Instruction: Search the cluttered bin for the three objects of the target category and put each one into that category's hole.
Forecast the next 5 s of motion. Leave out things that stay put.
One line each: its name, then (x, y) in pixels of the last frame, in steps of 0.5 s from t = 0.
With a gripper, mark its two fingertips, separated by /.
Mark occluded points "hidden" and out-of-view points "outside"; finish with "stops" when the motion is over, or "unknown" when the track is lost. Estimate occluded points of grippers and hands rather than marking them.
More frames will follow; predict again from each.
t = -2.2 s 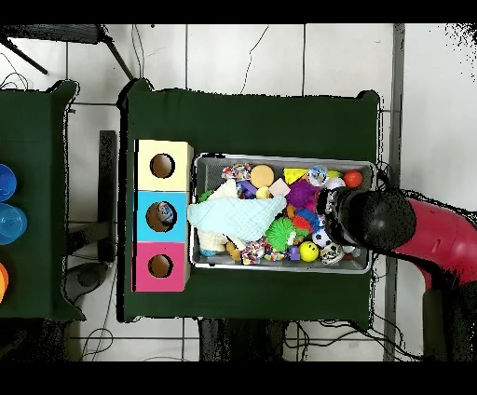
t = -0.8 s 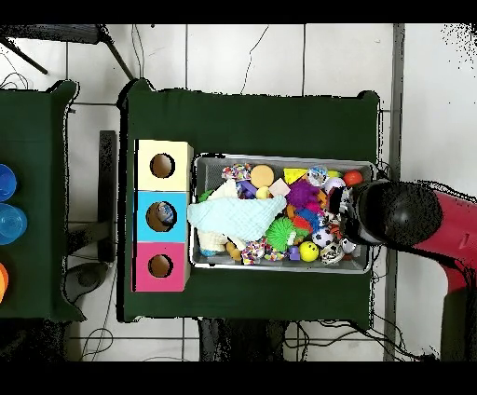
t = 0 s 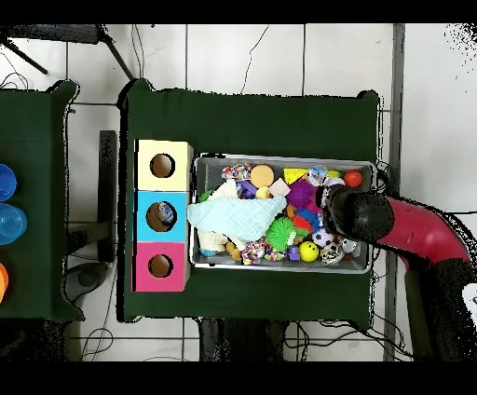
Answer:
gripper: (326, 191)/(341, 193) (316, 197)/(331, 199) (310, 200)/(324, 201) (312, 187)/(326, 188) (314, 179)/(328, 181) (316, 177)/(330, 180) (316, 177)/(330, 179) (317, 178)/(330, 180) (318, 178)/(333, 180) (322, 182)/(337, 183) (325, 186)/(340, 188)

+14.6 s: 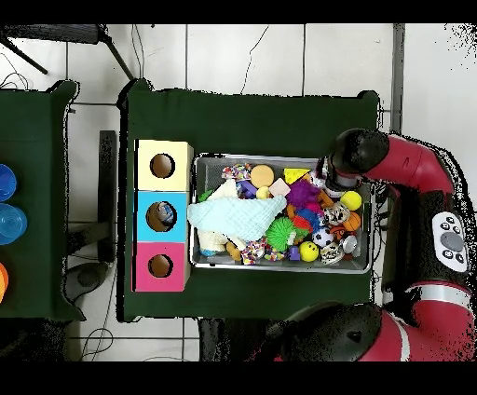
gripper: (331, 177)/(335, 177) (332, 171)/(334, 171) (336, 162)/(336, 162) (336, 160)/(336, 160) (336, 160)/(336, 160) (336, 159)/(336, 159) (336, 158)/(336, 158) (337, 157)/(337, 157) (330, 154)/(345, 156) stops

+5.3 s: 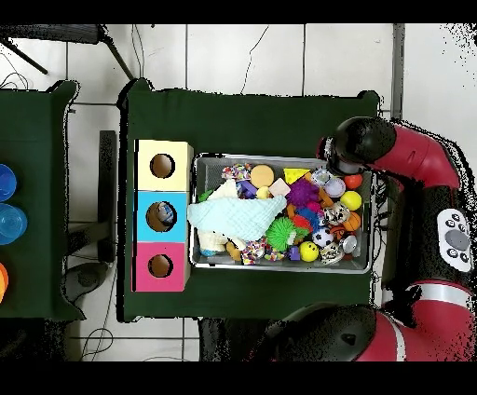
gripper: (327, 154)/(342, 157) (326, 155)/(340, 157) (322, 158)/(336, 161) (320, 159)/(334, 161) (320, 159)/(334, 161) (323, 160)/(338, 162) (330, 166)/(345, 169) (329, 177)/(344, 180) (329, 177)/(343, 180) (326, 179)/(340, 182) (326, 180)/(340, 182)

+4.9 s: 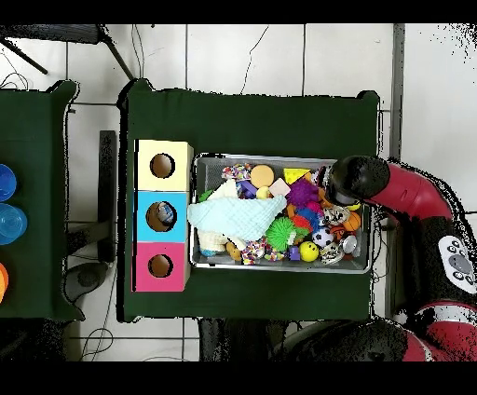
blue and white patterned wrapped toy: (321, 177) (322, 177) (323, 177) (324, 177) (326, 177) (332, 175) (338, 173) (337, 171) hidden hidden hidden
gripper: (326, 180)/(340, 182) (331, 180)/(337, 182) (332, 181)/(337, 182) (332, 181)/(337, 182) (334, 179)/(338, 180) (341, 175)/(345, 176) (347, 170)/(352, 171) (347, 167)/(352, 168) (333, 174)/(338, 174) (323, 183)/(327, 184) (315, 187)/(319, 187)

